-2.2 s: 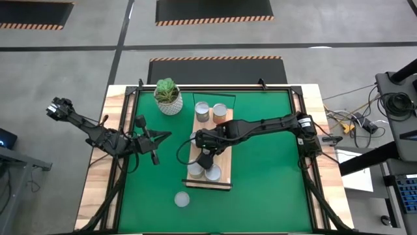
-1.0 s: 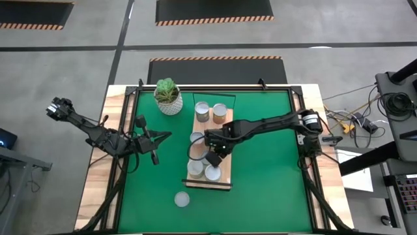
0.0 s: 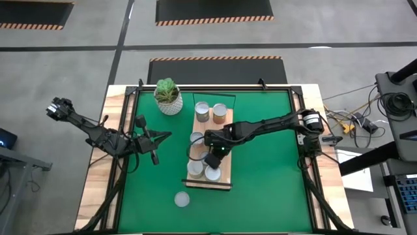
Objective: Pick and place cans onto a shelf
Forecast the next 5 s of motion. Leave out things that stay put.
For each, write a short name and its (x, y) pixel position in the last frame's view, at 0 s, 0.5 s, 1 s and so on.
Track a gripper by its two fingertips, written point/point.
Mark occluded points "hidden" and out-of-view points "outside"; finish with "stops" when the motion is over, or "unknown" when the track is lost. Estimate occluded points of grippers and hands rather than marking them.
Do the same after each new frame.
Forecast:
small can with yellow-green label: (205, 158) (202, 157) (202, 158) (202, 158) (202, 158) (203, 157) (200, 153) (197, 152) stops
robot's left gripper: (171, 132)/(171, 132) (171, 133)/(171, 133) (179, 136)/(179, 136) (195, 144)/(195, 144) (200, 152)/(200, 152) (199, 153)/(199, 153) (196, 154)/(196, 154) (192, 153)/(192, 153) (189, 152)/(189, 152) (184, 150)/(184, 150) (183, 150)/(183, 150)
robot's right gripper: (214, 156)/(214, 156) (208, 155)/(208, 155) (217, 142)/(217, 142) (225, 137)/(225, 137) (225, 134)/(225, 134) (225, 134)/(225, 134) (225, 134)/(225, 134) (225, 134)/(225, 134) (226, 134)/(226, 134) (220, 128)/(220, 128) (199, 129)/(199, 128)

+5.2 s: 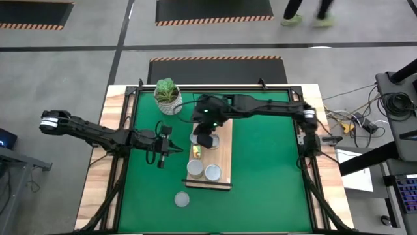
robot's left gripper: (183, 151)/(183, 151) (183, 150)/(183, 150) (183, 150)/(183, 150) (183, 150)/(183, 150) (184, 150)/(184, 150) (190, 151)/(190, 151) (198, 152)/(198, 152) (201, 150)/(201, 150) (200, 149)/(200, 149) (201, 149)/(201, 149) (204, 152)/(204, 152)
robot's right gripper: (194, 134)/(194, 134) (190, 147)/(190, 147) (190, 154)/(190, 154) (195, 154)/(195, 153) (201, 155)/(201, 154) (213, 157)/(213, 157) (216, 155)/(216, 155) (216, 151)/(216, 151) (217, 151)/(217, 151) (215, 150)/(215, 150) (210, 146)/(210, 146)

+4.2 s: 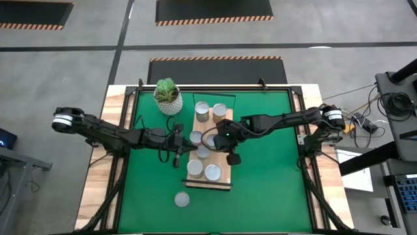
robot's left gripper: (197, 148)/(197, 148) (204, 151)/(204, 151) (201, 153)/(201, 153) (198, 151)/(198, 151) (200, 150)/(200, 150) (202, 149)/(202, 149) (200, 152)/(200, 152) (195, 156)/(195, 156) (188, 157)/(188, 157) (188, 147)/(188, 147) (175, 132)/(175, 132)
robot's right gripper: (216, 150)/(216, 150) (210, 147)/(210, 147) (208, 146)/(208, 146) (217, 136)/(217, 136) (231, 127)/(231, 127) (233, 126)/(233, 126) (233, 126)/(233, 126) (233, 126)/(233, 126) (233, 126)/(233, 126) (224, 127)/(224, 127) (206, 141)/(206, 141)

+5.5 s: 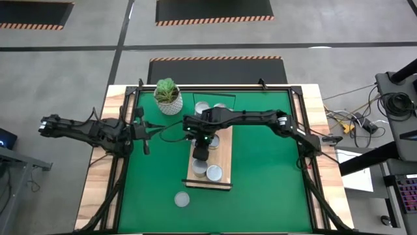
robot's right gripper: (199, 148)/(199, 148) (202, 154)/(202, 154) (197, 155)/(197, 154) (198, 153)/(198, 153) (207, 164)/(207, 164) (203, 165)/(203, 165) (218, 159)/(218, 158) (228, 173)/(228, 173) (221, 175)/(221, 174) (222, 172)/(222, 172) (208, 169)/(208, 169)

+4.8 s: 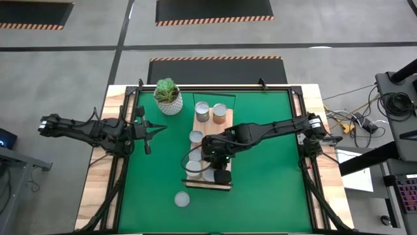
robot's left gripper: (167, 126)/(167, 126) (167, 126)/(167, 126) (167, 126)/(167, 126) (167, 126)/(167, 126) (167, 126)/(167, 126) (170, 142)/(170, 142) (156, 191)/(156, 191) (171, 211)/(172, 212) (170, 208)/(171, 213) (170, 207)/(172, 212) (168, 191)/(172, 202)
robot's right gripper: (211, 167)/(211, 167) (209, 170)/(209, 170) (209, 169)/(209, 168) (208, 168)/(208, 168) (207, 167)/(207, 167) (213, 169)/(213, 169) (218, 164)/(218, 164) stops

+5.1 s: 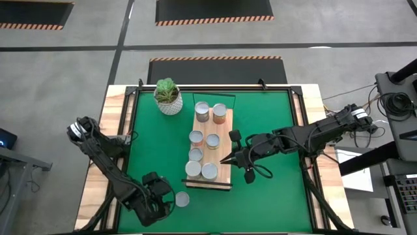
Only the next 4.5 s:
can with grey lid: (182, 199) (182, 199) (182, 199) (182, 199) (182, 199) (182, 198) (179, 206) (186, 193) (207, 165) (217, 159)
robot's left gripper: (169, 188)/(173, 202) (169, 184)/(176, 199) (177, 187)/(181, 203) (179, 191)/(183, 207) (181, 191)/(183, 208) (181, 193)/(183, 205) (179, 199)/(179, 213) (187, 185)/(186, 200) (207, 155)/(206, 170) (222, 147)/(224, 160)
robot's right gripper: (220, 162)/(220, 162) (221, 162)/(220, 162) (221, 162)/(221, 162) (221, 162)/(221, 162) (221, 162)/(221, 162) (221, 162)/(221, 162) (221, 162)/(221, 162) (226, 161)/(226, 161) (244, 157)/(244, 157) (256, 152)/(256, 152)

